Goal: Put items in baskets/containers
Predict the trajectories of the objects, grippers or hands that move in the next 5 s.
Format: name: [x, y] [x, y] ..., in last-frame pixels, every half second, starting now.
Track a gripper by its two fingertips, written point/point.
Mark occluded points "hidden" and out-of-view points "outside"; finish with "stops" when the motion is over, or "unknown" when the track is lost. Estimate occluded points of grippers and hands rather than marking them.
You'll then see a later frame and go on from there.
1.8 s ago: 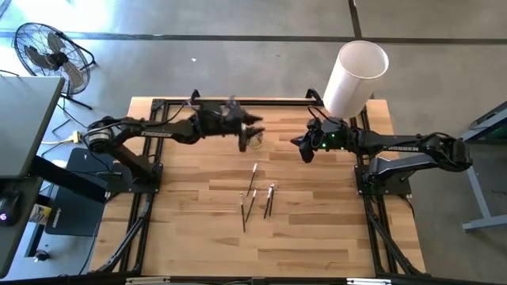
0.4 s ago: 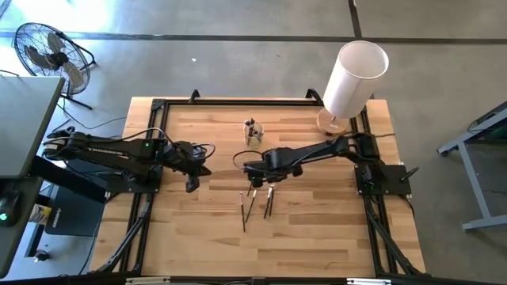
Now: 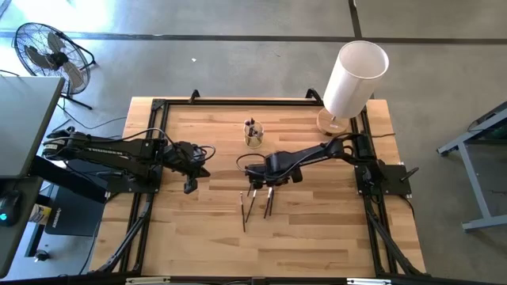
black-handled brush: [272, 199] [272, 199] [277, 192] [290, 169] [265, 118] [257, 127] stops
robot's left gripper: [210, 176]/[210, 176] [209, 176]/[209, 176] [210, 176]/[210, 176] [218, 164]/[218, 164] [222, 145]/[226, 150] [226, 150]/[231, 155] [227, 145]/[233, 151] [243, 153]/[251, 157] [259, 162]/[268, 166] [255, 161]/[264, 164] [255, 165]/[261, 167]
robot's right gripper: [275, 182]/[278, 182] [275, 186]/[277, 186] [271, 175]/[271, 175] [285, 153]/[285, 153] [268, 105]/[268, 105] [254, 115]/[254, 115] [265, 120]/[266, 117] [312, 140]/[312, 140] [322, 149]/[322, 149] stops

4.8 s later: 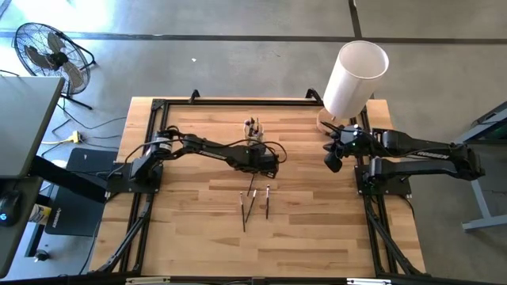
black-handled brush: [252, 180] [252, 183] [251, 186] [256, 161] [257, 142] [257, 126] [257, 123] [257, 129] [257, 133] hidden [257, 133]
robot's left gripper: [255, 164]/[263, 167] [254, 168]/[255, 168] [260, 167]/[260, 167] [264, 148]/[264, 148] [268, 111]/[268, 111] [271, 90]/[271, 90] [269, 103]/[269, 103] [265, 116]/[265, 117] [266, 118]/[268, 124] [241, 130]/[250, 133] [224, 176]/[233, 175]
robot's right gripper: [323, 148]/[323, 148] [323, 148]/[323, 148] [323, 148]/[323, 148] [321, 146]/[321, 146] [316, 142]/[316, 141] [317, 134]/[317, 134] [318, 133]/[318, 132] [317, 133]/[318, 133] [315, 138]/[315, 138] [315, 146]/[316, 146] [315, 150]/[316, 149]

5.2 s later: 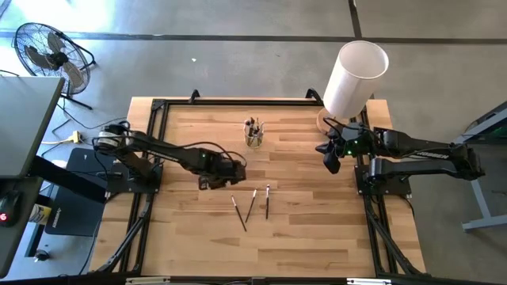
long black-handled brush: [239, 213] [239, 213] [239, 213] [244, 184] [248, 156] [253, 134] [254, 128] [252, 131] stops
robot's left gripper: [226, 185]/[235, 183] [229, 198]/[238, 195] [228, 197]/[233, 195] [230, 192]/[230, 192] [243, 152]/[243, 152] [251, 103]/[251, 103] [261, 100]/[261, 100] [262, 113]/[262, 113] [260, 118]/[263, 124] [265, 139]/[266, 142] [239, 189]/[239, 189]
robot's right gripper: [315, 150]/[316, 149] [317, 151]/[317, 151] [318, 152]/[318, 151] [319, 153]/[319, 152] [319, 151]/[319, 151] [319, 149]/[319, 149] [318, 138]/[318, 138] [317, 135]/[317, 135] [310, 143]/[310, 143] [302, 158]/[303, 158] [288, 167]/[288, 167]

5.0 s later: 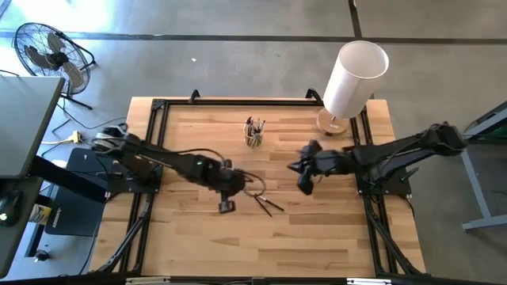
thick black-handled brush: [269, 202] [269, 202] [269, 202] [269, 202] [269, 202] [277, 200] [282, 187] [268, 160] [255, 133] stops
robot's left gripper: [239, 189]/[239, 189] [213, 187]/[213, 187] [204, 187]/[204, 187] [204, 187]/[204, 187] [203, 187]/[203, 187] [203, 187]/[203, 187] [204, 186]/[204, 186] [217, 170]/[217, 170] [218, 167]/[218, 167] [217, 164]/[219, 169] [211, 161]/[215, 170]
robot's right gripper: [288, 167]/[288, 167] [258, 180]/[258, 180] [257, 195]/[258, 192] [256, 195]/[257, 192] [256, 197]/[257, 195] [259, 195]/[259, 195] [281, 181]/[281, 181] [262, 128]/[262, 128] [249, 112]/[249, 112] [257, 124]/[259, 118] [262, 142]/[264, 136]

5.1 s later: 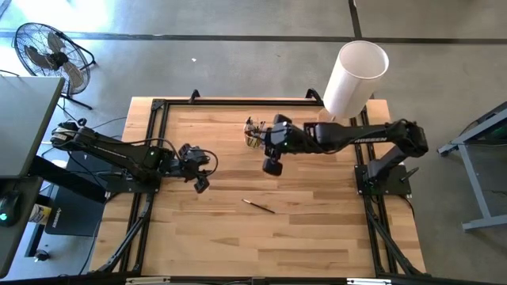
black-handled brush: [259, 206] [259, 206] [259, 206] [259, 206] [260, 205] [260, 204] [266, 198] [275, 190] [284, 181] [272, 152] [251, 119]
robot's left gripper: [209, 163]/[213, 171] [212, 175]/[212, 175] [210, 183]/[210, 183] [206, 186]/[206, 186] [203, 186]/[203, 186] [203, 186]/[203, 186] [203, 186]/[203, 186] [203, 187]/[203, 187] [205, 188]/[205, 188] [218, 174]/[218, 174] [219, 168]/[219, 168]
robot's right gripper: [260, 147]/[261, 142] [263, 167]/[263, 166] [258, 202]/[258, 202] [243, 197]/[244, 195] [243, 201]/[244, 196] [248, 202]/[249, 199] [251, 199]/[251, 199] [251, 195]/[251, 195] [281, 187]/[281, 187] [263, 123]/[263, 123] [243, 107]/[243, 107]

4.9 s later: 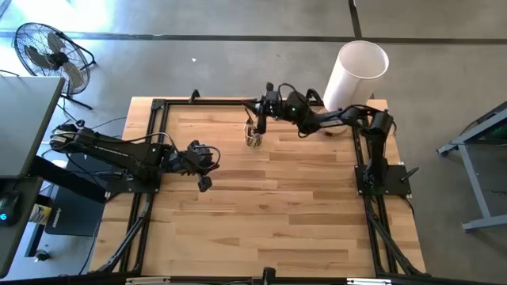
black-handled brush: [250, 118] [253, 125] [255, 132] stops
robot's left gripper: [219, 166]/[219, 166] [219, 169]/[219, 169] [227, 160]/[227, 160] [205, 155]/[205, 155] [198, 166]/[198, 166] stops
robot's right gripper: [242, 102]/[242, 102] [250, 124]/[250, 123] [263, 123]/[265, 119] [278, 142]/[278, 141] [279, 157]/[279, 157] [279, 165]/[279, 165] [284, 174]/[284, 174] [306, 167]/[306, 167] [316, 168]/[316, 168] stops

